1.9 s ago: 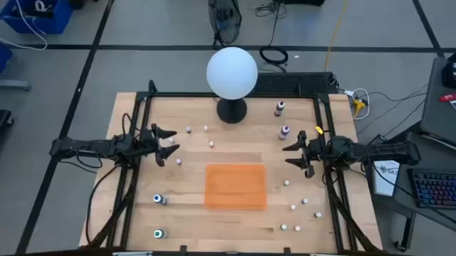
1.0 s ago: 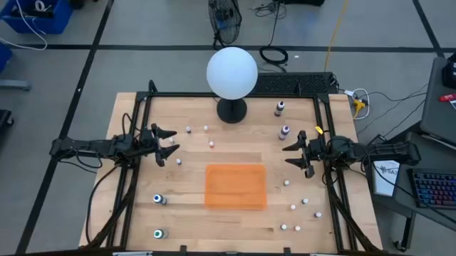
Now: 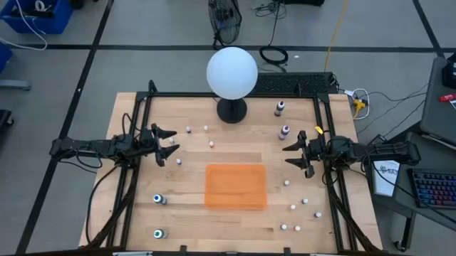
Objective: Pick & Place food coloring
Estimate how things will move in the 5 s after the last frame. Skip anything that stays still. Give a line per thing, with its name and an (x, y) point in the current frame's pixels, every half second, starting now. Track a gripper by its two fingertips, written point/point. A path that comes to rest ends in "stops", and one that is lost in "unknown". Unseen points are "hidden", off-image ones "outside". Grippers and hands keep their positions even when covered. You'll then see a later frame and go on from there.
robot's right gripper: (284, 159)/(283, 150) (284, 159)/(283, 150) (285, 153)/(284, 144) (287, 149)/(286, 141) (289, 160)/(292, 153) (284, 178)/(287, 170) (282, 184)/(286, 177) (282, 183)/(286, 177) (283, 182)/(286, 178) (268, 188)/(269, 186) (252, 173)/(253, 170)

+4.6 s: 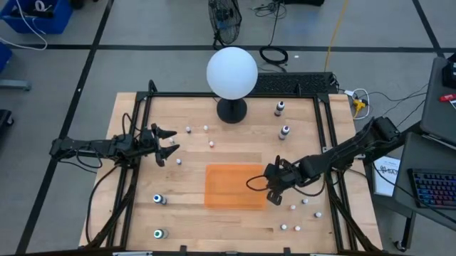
small white-capped food coloring bottle: (305, 201) (305, 201) (305, 201) (305, 201) (305, 201) hidden hidden hidden hidden hidden (249, 172)
robot's right gripper: (266, 186)/(266, 184) (247, 169)/(248, 166) (243, 177)/(243, 175) (246, 180)/(246, 178) (244, 177)/(246, 169) (281, 188)/(286, 181) (301, 202)/(308, 197) (302, 203)/(308, 198) (302, 202)/(306, 198) (303, 192)/(304, 190) (256, 173)/(257, 170)

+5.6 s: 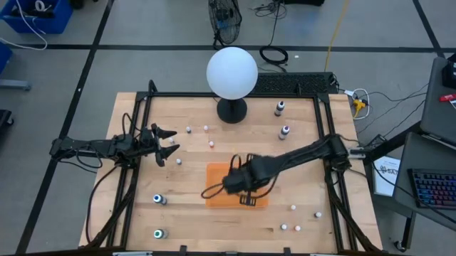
small white-capped food coloring bottle: (293, 208) (293, 208) (293, 208) (293, 208) hidden hidden hidden hidden hidden (248, 166) hidden
robot's right gripper: (249, 181)/(249, 178) (255, 193)/(255, 190) (255, 195)/(256, 188) (256, 195)/(258, 189) (286, 213)/(290, 208) (295, 208)/(299, 204) (290, 210)/(294, 205) (290, 209)/(292, 207) (278, 194)/(279, 192) (252, 167)/(253, 163) (249, 173)/(250, 170)

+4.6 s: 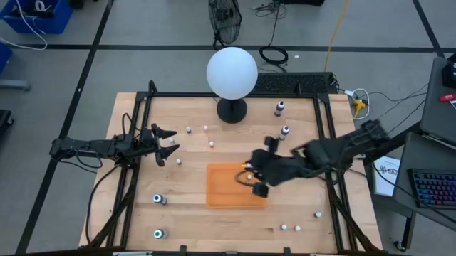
small white-capped food coloring bottle: (248, 166) hidden hidden hidden hidden (254, 188) stops
robot's right gripper: (246, 165)/(247, 162) (251, 175)/(251, 173) (256, 183)/(257, 180) (254, 186)/(255, 183) (253, 187)/(255, 181) (268, 203)/(271, 197) (307, 221)/(312, 216) (318, 214)/(323, 210) (313, 216)/(318, 213) stops

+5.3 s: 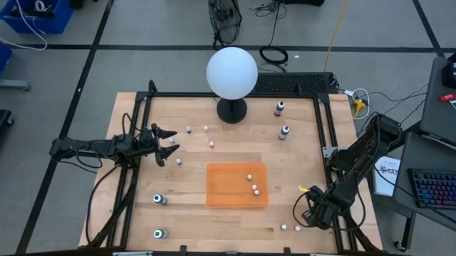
robot's right gripper: (318, 217)/(320, 216) (293, 200)/(294, 198) (256, 176)/(257, 174) (256, 171)/(256, 169) (254, 175)/(255, 174) (253, 179)/(254, 174) (263, 194)/(266, 190) (302, 227)/(307, 224) (297, 227)/(301, 224) stops

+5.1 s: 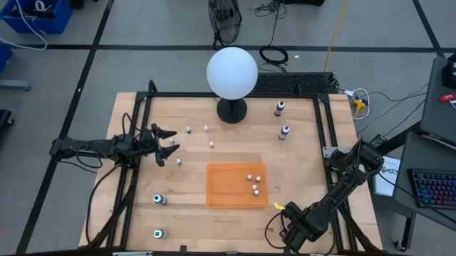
small red food coloring bottle: hidden hidden hidden (245, 170) hidden hidden hidden hidden (257, 171) stops
robot's right gripper: (296, 229)/(300, 226) (293, 224)/(295, 222) (279, 189)/(281, 186) (243, 169)/(243, 166) (253, 169)/(253, 166) (256, 170)/(257, 168) (255, 171)/(256, 169) (254, 173)/(256, 168) (258, 185)/(260, 180) (278, 221)/(281, 215) (282, 228)/(285, 223)

